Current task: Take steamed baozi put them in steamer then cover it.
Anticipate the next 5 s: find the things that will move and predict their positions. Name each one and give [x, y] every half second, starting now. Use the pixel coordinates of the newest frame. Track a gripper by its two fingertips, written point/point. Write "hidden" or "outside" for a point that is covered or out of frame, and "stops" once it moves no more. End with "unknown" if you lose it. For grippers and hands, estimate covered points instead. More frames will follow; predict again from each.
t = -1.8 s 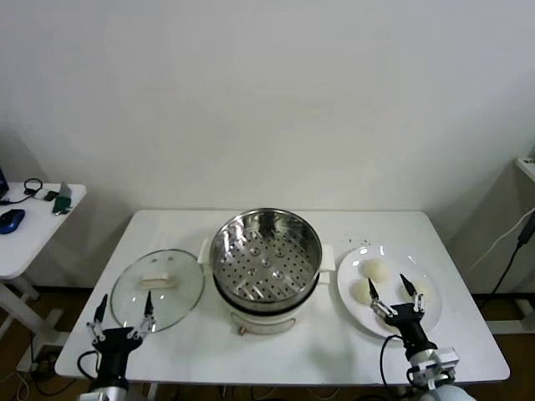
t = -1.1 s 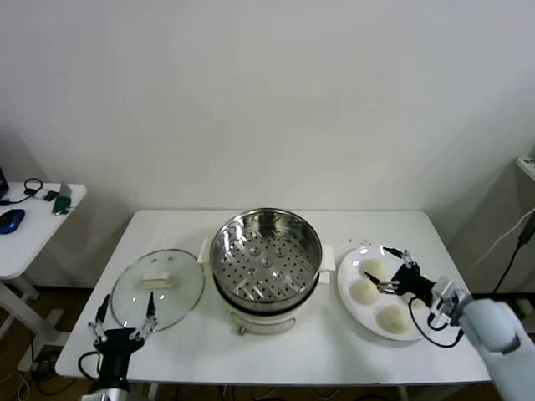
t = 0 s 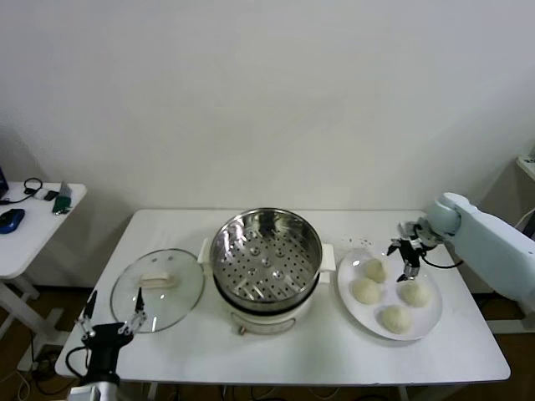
white baozi: [375, 270] [375, 270] [375, 270] [372, 252] [355, 213] [311, 200] [277, 224] [267, 241] stops
robot's left gripper: [96, 294]/[139, 290] [95, 290]/[138, 286] [93, 290]/[136, 285] [87, 291]/[131, 286] [87, 292]/[131, 287] [87, 296]/[131, 291] [86, 300]/[130, 295] [82, 307]/[126, 301] [80, 307]/[125, 301] [85, 305]/[130, 299] [86, 303]/[130, 297]
robot's right gripper: [386, 257]/[395, 283] [376, 259]/[386, 284] [376, 262]/[384, 282] [375, 248]/[383, 267] [348, 192]/[365, 209] [291, 197]/[315, 206] [261, 229]/[286, 230] [256, 243]/[282, 242] [252, 236]/[283, 236] [285, 202]/[316, 214] [346, 207]/[365, 233]

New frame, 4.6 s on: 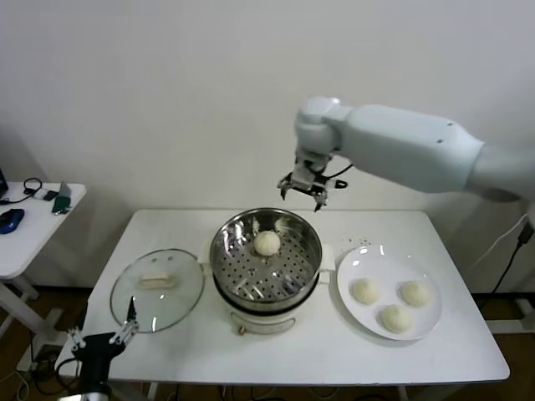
white baozi: [364, 291] [364, 291] [364, 291] [365, 290] [366, 285] [366, 281] [363, 252] [323, 201] [267, 224] [259, 239] [252, 253]
robot's left gripper: [86, 305]/[130, 299] [86, 305]/[130, 299] [85, 310]/[130, 303] [85, 314]/[129, 307] [85, 315]/[128, 309] [84, 316]/[128, 309] [88, 312]/[131, 306] [97, 311]/[141, 306] [95, 299]/[140, 295] [93, 289]/[137, 285] [94, 285]/[138, 282]
robot's right gripper: [296, 200]/[326, 217] [356, 217]/[372, 244] [371, 261]/[382, 290] [367, 277]/[376, 305] [364, 279]/[373, 306] [367, 281]/[374, 304] [362, 235]/[367, 258] [317, 193]/[321, 217] [266, 221]/[270, 246] [246, 254]/[251, 278] [243, 254]/[250, 283]

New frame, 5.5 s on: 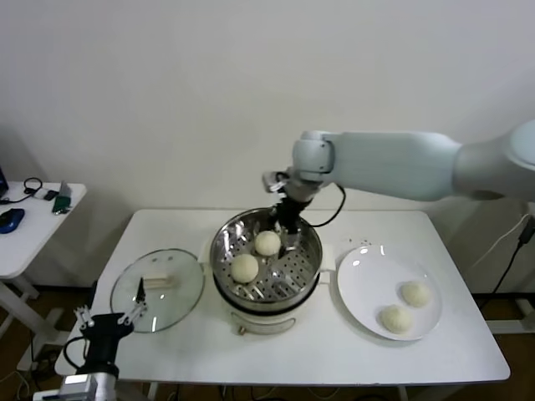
white baozi: [395, 318] [395, 318] [395, 318] [395, 318] [395, 318] [392, 312] [381, 279] [348, 234] [290, 245] [273, 274] [276, 284]
robot's left gripper: [96, 284]/[140, 281] [94, 288]/[138, 285] [96, 293]/[140, 290] [96, 297]/[140, 293] [97, 296]/[141, 293] [97, 297]/[141, 294] [96, 296]/[140, 293] [98, 296]/[142, 293] [97, 298]/[140, 295] stops
robot's right gripper: [278, 229]/[289, 258] [345, 242]/[360, 272] [386, 284]/[401, 315] [394, 300]/[408, 330] [392, 306]/[406, 336] [389, 305]/[402, 332] [377, 268]/[396, 291] [333, 226]/[362, 239] [276, 249]/[307, 250] [262, 278]/[292, 274] [262, 289]/[296, 284]

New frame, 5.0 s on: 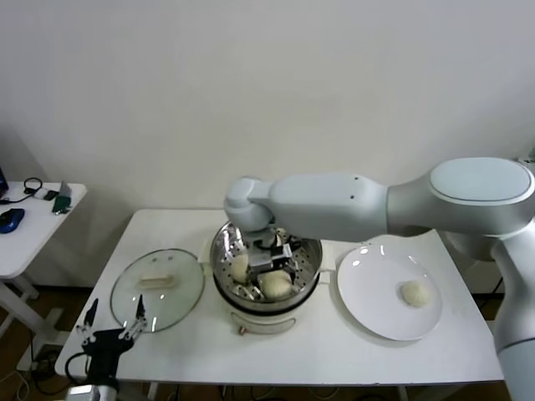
white baozi: [415, 293] [415, 293] [415, 293] [415, 293] [415, 293] [415, 293] [415, 293] [411, 283] [363, 237] [319, 218] [295, 239]
robot's left gripper: [97, 302]/[140, 297] [96, 300]/[140, 296] [100, 295]/[142, 292] [102, 298]/[144, 295] [101, 303]/[143, 300] [102, 301]/[144, 299] [99, 302]/[142, 299] [100, 301]/[143, 299] [107, 296]/[149, 294] [112, 292]/[154, 290] [111, 290]/[153, 288]
robot's right gripper: [262, 289]/[296, 284] [260, 262]/[295, 260] [309, 211]/[337, 231] [385, 242]/[398, 271] [415, 276]/[426, 306] [416, 280]/[424, 309] [413, 283]/[421, 309] [410, 274]/[416, 298] [371, 220]/[374, 243] [315, 206]/[318, 230] [294, 234]/[299, 258]

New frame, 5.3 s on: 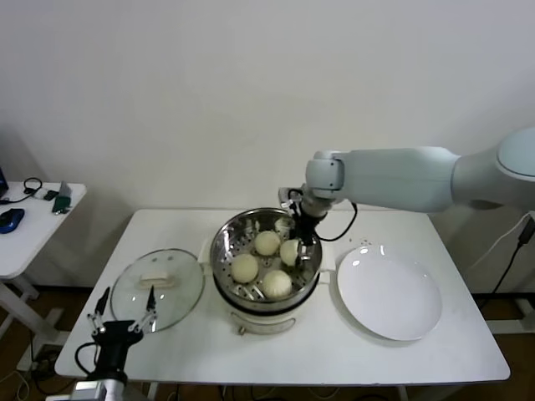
robot's left gripper: [109, 290]/[151, 289] [108, 289]/[150, 288] [107, 287]/[149, 286] [108, 283]/[152, 283] [108, 281]/[152, 282] [102, 273]/[144, 282] [127, 270]/[148, 292] [142, 267]/[151, 288] [150, 263]/[155, 283] [148, 256]/[154, 276] [149, 254]/[154, 269]
robot's right gripper: [293, 243]/[299, 267] [294, 242]/[301, 270] [292, 219]/[298, 247] [281, 178]/[279, 209] [312, 161]/[296, 189] [367, 174]/[339, 190] [417, 219]/[384, 224] [440, 244]/[406, 245] [445, 254]/[411, 255] [444, 258]/[410, 260] [439, 262]/[404, 264]

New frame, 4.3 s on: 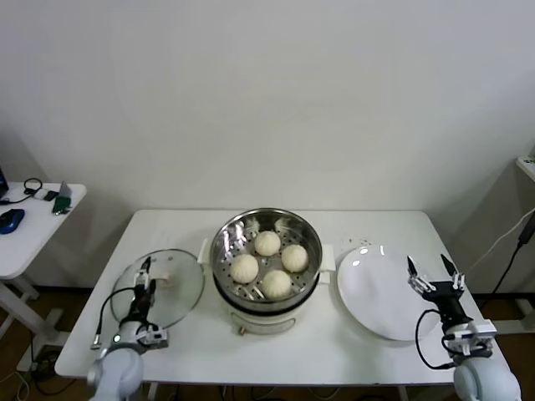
glass lid with white handle: [157, 290] [156, 290] [154, 289] [148, 284] [110, 271] [118, 243] [187, 239] [235, 243] [263, 250] [265, 255] [267, 256]
robot's left gripper: [149, 260]/[154, 279] [148, 252]/[154, 271] [152, 258]/[155, 267] [147, 259]/[148, 260] [109, 242]/[110, 244] [106, 211]/[108, 214] [172, 197]/[173, 199] [228, 205]/[229, 207] [257, 214]/[257, 216] [261, 218]/[261, 220] [263, 220]/[263, 223]
robot's right gripper: [445, 257]/[410, 258] [441, 262]/[407, 264] [437, 261]/[403, 263] [433, 258]/[399, 262] [430, 252]/[397, 257] [423, 249]/[390, 255] [415, 251]/[383, 256] [416, 255]/[384, 260] [419, 259]/[387, 263] [420, 260]/[388, 264] [424, 261]/[392, 265]

